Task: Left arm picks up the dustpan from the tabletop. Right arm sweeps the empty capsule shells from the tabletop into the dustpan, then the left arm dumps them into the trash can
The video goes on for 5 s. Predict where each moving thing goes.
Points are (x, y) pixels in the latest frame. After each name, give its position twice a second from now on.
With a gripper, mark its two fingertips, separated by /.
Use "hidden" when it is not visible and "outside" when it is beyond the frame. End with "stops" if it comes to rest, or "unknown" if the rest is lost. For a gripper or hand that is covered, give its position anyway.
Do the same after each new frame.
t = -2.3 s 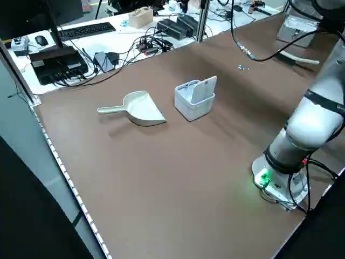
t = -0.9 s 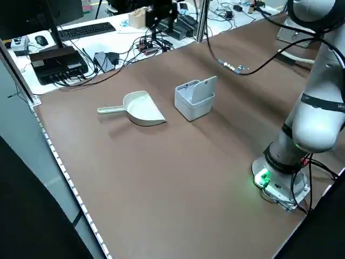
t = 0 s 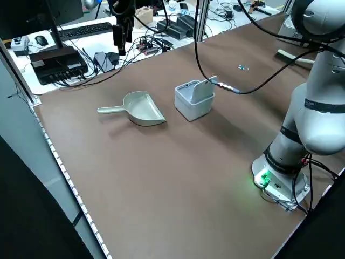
left gripper: (122, 56)/(129, 43) (119, 71)/(124, 58) (115, 86)/(118, 73) (112, 101)/(113, 86) (111, 103)/(112, 89) (110, 108)/(111, 94) (109, 113)/(111, 99) (108, 120)/(110, 106) stops
right gripper: outside outside outside outside outside outside (308, 53)/(312, 47) (306, 58)/(310, 52) (304, 62)/(309, 55) (304, 63)/(308, 56) (304, 64)/(307, 58)

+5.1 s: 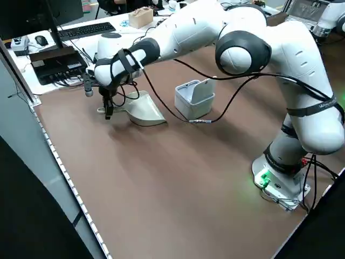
pale green dustpan: (136, 108) (136, 111) (137, 114) (137, 111) (141, 92) (155, 71) (179, 56) (198, 51) (212, 58) (223, 64) (229, 69)
white hand brush with dark bristles: hidden hidden hidden hidden hidden hidden hidden (265, 45) (263, 49) (259, 52) (255, 54)
left gripper: (108, 119)/(109, 107) (110, 118)/(111, 109) (112, 117)/(112, 111) (112, 114)/(112, 108) (115, 93)/(116, 88) (130, 70)/(131, 66) (155, 56)/(156, 52) (177, 51)/(178, 47) (193, 56)/(195, 53) (206, 62)/(208, 58) (213, 67)/(215, 63)
right gripper: (303, 64)/(307, 58) (303, 60)/(306, 55) (303, 56)/(305, 52) (301, 47)/(303, 43) (295, 41)/(297, 38) (287, 42)/(289, 38) (277, 47)/(279, 42) (271, 51)/(274, 47) (269, 54)/(272, 50) (266, 57)/(268, 54) (262, 60)/(264, 57)

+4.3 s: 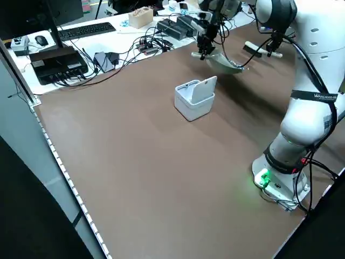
pale green dustpan: (220, 62) (226, 67) (229, 69) stops
white hand brush with dark bristles: (261, 51) (257, 53) (256, 56) (257, 59) (259, 62) (258, 64) (255, 65) (252, 65) (251, 67) (250, 68) (249, 70)
left gripper: (202, 59)/(204, 56) (210, 65)/(212, 61) (214, 67)/(216, 63) (215, 69)/(217, 65) stops
right gripper: (268, 56)/(271, 52) (264, 59)/(266, 55) (263, 62)/(265, 58) (264, 65)/(267, 61) (265, 68)/(268, 64) (263, 71)/(266, 67) (260, 73)/(263, 69) (257, 74)/(260, 70) (256, 76)/(259, 72) (255, 78)/(258, 74) (254, 80)/(258, 76)

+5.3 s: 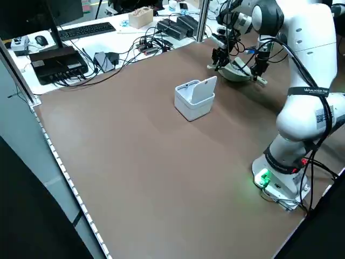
white hand brush with dark bristles: (249, 71) (249, 72) (249, 73) (248, 72) (247, 71) (245, 70) (244, 68) (244, 66) (249, 56) (255, 45) (258, 39)
right gripper: (254, 81)/(257, 77) (254, 82)/(257, 78) (254, 83)/(257, 79) (253, 83)/(256, 79) (252, 81)/(255, 78) (250, 79)/(253, 75) (249, 77)/(252, 73) (249, 75)/(252, 71) (254, 63)/(257, 59) (259, 51)/(262, 47) (261, 44)/(265, 40)

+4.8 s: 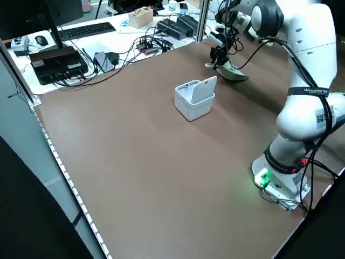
pale green dustpan: (229, 70) (230, 64) (232, 58) (227, 47) (222, 35) (217, 22) (213, 18) (209, 15) (202, 21) (194, 29) (186, 38)
white hand brush with dark bristles: (258, 39) hidden hidden hidden hidden hidden hidden hidden hidden hidden (303, 65)
blue and white capsule shells: (232, 70) (231, 63) (231, 57) hidden hidden hidden hidden hidden hidden hidden hidden
left gripper: (214, 69)/(216, 65) (214, 66)/(216, 62) (214, 62)/(215, 58) (209, 55)/(209, 51) (202, 47)/(202, 43) (196, 39)/(196, 35) (192, 37)/(191, 32) (188, 36)/(186, 31) (177, 39)/(175, 34) (167, 46)/(165, 40) (158, 53)/(156, 47)
right gripper: (261, 44)/(265, 40) outside outside outside outside (310, 51)/(313, 47) (309, 57)/(311, 53) (307, 63)/(310, 59) (308, 67)/(311, 63) (308, 68)/(312, 63) (308, 69)/(313, 61)

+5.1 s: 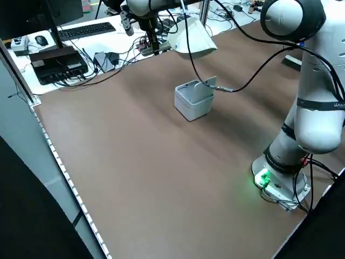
pale green dustpan: (184, 39) (174, 40) (170, 46) (170, 55) (170, 63) (169, 64) (168, 64) (169, 64) (173, 64) (178, 64) (180, 64)
left gripper: (156, 54)/(155, 48) (146, 54)/(146, 48) (143, 56)/(144, 50) (143, 59)/(144, 53) (142, 62)/(144, 56) (143, 58)/(145, 52) (143, 54)/(146, 48) (145, 51)/(148, 45) (150, 49)/(154, 44) (155, 47)/(159, 42) (158, 46)/(163, 41)

